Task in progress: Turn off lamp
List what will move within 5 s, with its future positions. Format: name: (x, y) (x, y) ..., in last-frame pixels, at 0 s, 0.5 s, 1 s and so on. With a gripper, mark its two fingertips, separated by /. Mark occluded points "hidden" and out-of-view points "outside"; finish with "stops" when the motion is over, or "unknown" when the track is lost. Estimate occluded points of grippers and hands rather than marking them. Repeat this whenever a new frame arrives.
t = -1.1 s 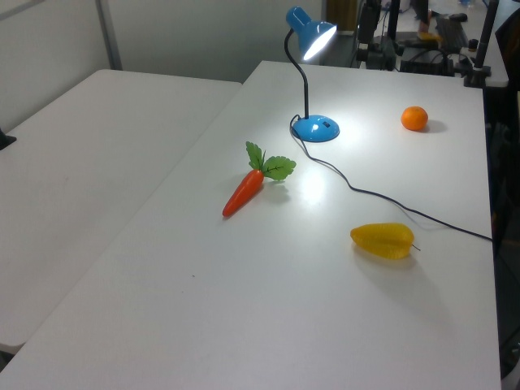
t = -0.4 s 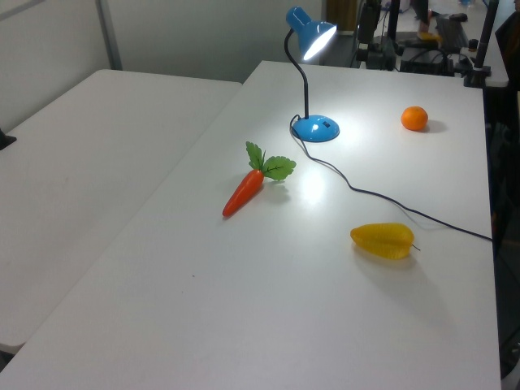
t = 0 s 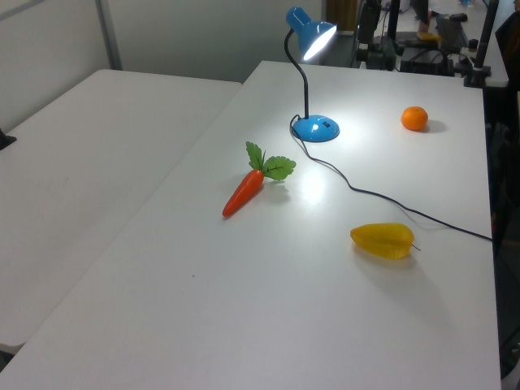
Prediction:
gripper: (366, 47)/(361, 60) (365, 50)/(361, 62) (361, 59)/(360, 61) (357, 59)/(357, 59) (363, 48)/(363, 48) (344, 58)/(344, 58) (341, 80)/(341, 80) (335, 97)/(335, 97) (331, 107)/(331, 107) (329, 115)/(329, 115) (330, 121)/(330, 122)

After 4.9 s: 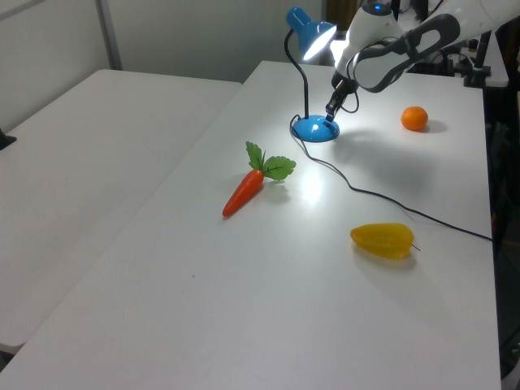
gripper: (329, 120)/(329, 120) (330, 123)/(330, 123) (330, 123)/(330, 124) (331, 124)/(331, 124) (334, 125)/(334, 126) (352, 114)/(351, 114) (366, 85)/(366, 85) (373, 49)/(371, 51) (379, 37)/(366, 46) (376, 43)/(368, 57) (370, 44)/(365, 59)

